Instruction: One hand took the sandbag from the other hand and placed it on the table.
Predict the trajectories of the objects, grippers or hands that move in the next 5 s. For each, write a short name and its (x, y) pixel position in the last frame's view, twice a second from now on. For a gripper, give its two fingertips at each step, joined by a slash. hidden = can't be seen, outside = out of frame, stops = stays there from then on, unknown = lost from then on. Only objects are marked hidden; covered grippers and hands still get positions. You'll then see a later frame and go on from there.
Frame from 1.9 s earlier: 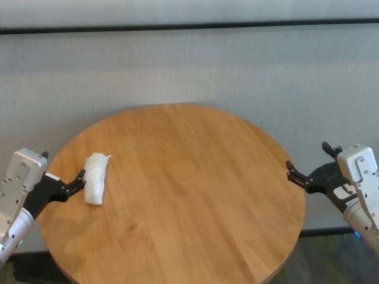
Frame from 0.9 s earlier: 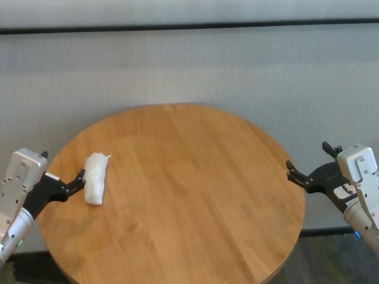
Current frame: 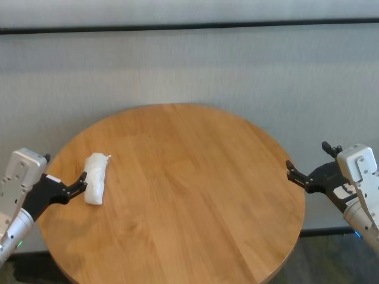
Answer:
robot's left gripper: (48, 149)/(83, 165) (49, 160)/(84, 171) (49, 171)/(83, 176) (57, 170)/(91, 174) (69, 171)/(103, 176) (75, 175)/(108, 181) (77, 177)/(109, 182) (78, 175)/(109, 181) (78, 174)/(109, 180) stops

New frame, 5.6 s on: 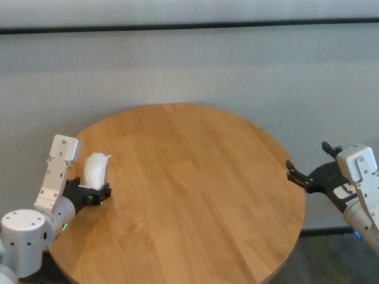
white sandbag: (95, 179) (96, 177) (97, 175) (98, 174) (98, 174) (99, 174) (104, 172) (115, 164) (129, 158) (143, 153) (157, 147)
robot's left gripper: (79, 172)/(105, 178) (83, 173)/(101, 177) (85, 174)/(99, 177) (86, 175)/(98, 177) (86, 175)/(97, 177) (87, 174)/(99, 177) (93, 171)/(105, 174) (104, 164)/(115, 167) (118, 156)/(129, 160) (133, 150)/(143, 155) (143, 145)/(154, 152)

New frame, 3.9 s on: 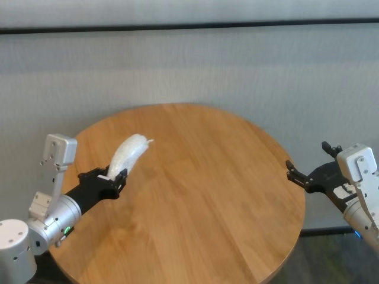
white sandbag: (126, 159) (140, 154) (154, 148) (168, 143) (174, 142) (180, 142) (183, 141) stops
robot's left gripper: (115, 158)/(126, 162) (130, 151)/(141, 156) (141, 146)/(151, 152) (153, 141)/(163, 148) (163, 140)/(173, 148) (167, 140)/(177, 149) stops

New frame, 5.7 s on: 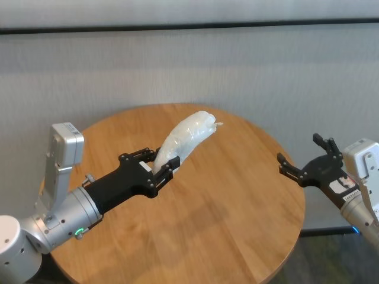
robot's right gripper: (277, 150)/(310, 134) (265, 137)/(295, 124) (255, 127)/(278, 121) (243, 125)/(259, 125) (230, 126)/(243, 127) (214, 127)/(227, 128) (201, 129)/(214, 129) (195, 129)/(208, 130) (190, 127)/(203, 129) (185, 127)/(198, 129) (182, 126)/(195, 128)

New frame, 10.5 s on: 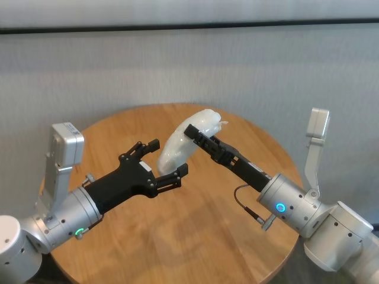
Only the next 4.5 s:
white sandbag: (187, 140) (189, 141) (193, 140) (208, 144) (221, 148) (232, 153) (241, 159) (249, 164) (257, 168) (265, 173)
robot's left gripper: (161, 133)/(187, 156) (162, 133)/(188, 156) (157, 131)/(185, 154) (149, 129)/(177, 149) (140, 129)/(170, 146) (133, 128)/(163, 144) (119, 123)/(151, 137) (110, 121)/(143, 133) stops
robot's right gripper: (190, 123)/(197, 125) (192, 123)/(199, 125) (198, 123)/(206, 125) (211, 126)/(220, 128) (224, 132)/(233, 135) (234, 137)/(244, 140) (242, 141)/(253, 145) (249, 148)/(261, 152) (257, 152)/(270, 156) (262, 155)/(276, 159)

